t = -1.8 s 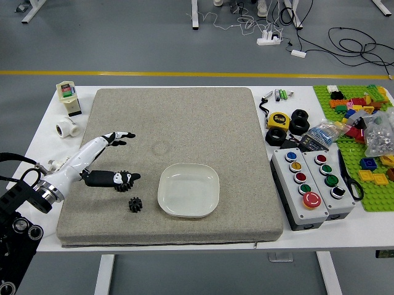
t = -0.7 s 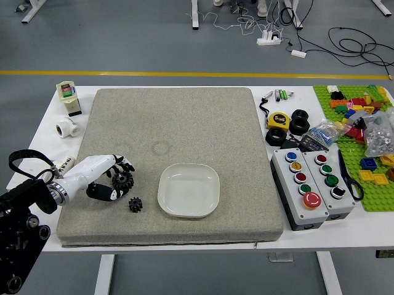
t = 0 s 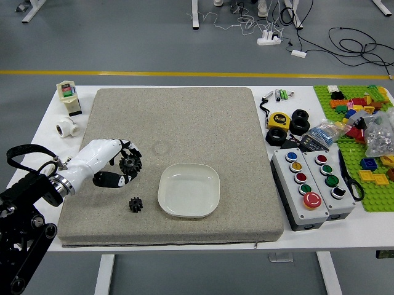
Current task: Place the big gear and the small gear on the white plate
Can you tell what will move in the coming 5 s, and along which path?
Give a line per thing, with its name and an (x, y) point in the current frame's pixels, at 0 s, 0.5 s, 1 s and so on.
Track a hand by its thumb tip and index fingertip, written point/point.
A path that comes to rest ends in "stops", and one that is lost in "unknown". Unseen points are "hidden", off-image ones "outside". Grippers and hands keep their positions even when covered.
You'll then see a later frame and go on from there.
big black gear: (130, 164) (184, 188) (181, 192) stops
white and black robot hand: (135, 174)/(140, 156) (187, 200)/(196, 183) (180, 205)/(196, 171) (160, 206)/(174, 164) (145, 210)/(159, 169) (141, 211)/(154, 188) (139, 205)/(150, 195) (138, 199)/(150, 190) (140, 202)/(157, 183) (136, 217)/(156, 184) (136, 212)/(152, 191)

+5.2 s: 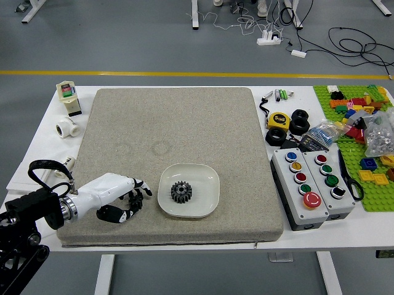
small black gear: (135, 203) (137, 200) (149, 180) (180, 173) (179, 179) (178, 187) stops
white and black robot hand: (137, 209)/(151, 195) (138, 205)/(145, 199) (150, 187)/(158, 179) (180, 181)/(188, 172) (182, 187)/(190, 177) (179, 197)/(192, 183) (179, 197)/(198, 168) (151, 134)/(153, 95) (108, 113)/(93, 95) (99, 121)/(100, 119) (82, 114)/(96, 117)

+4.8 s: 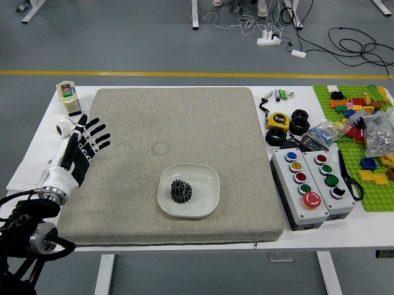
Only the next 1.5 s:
white and black robot hand: (85, 116)/(98, 120) (79, 110)/(92, 113) (78, 106)/(91, 109) (80, 106)/(93, 108)

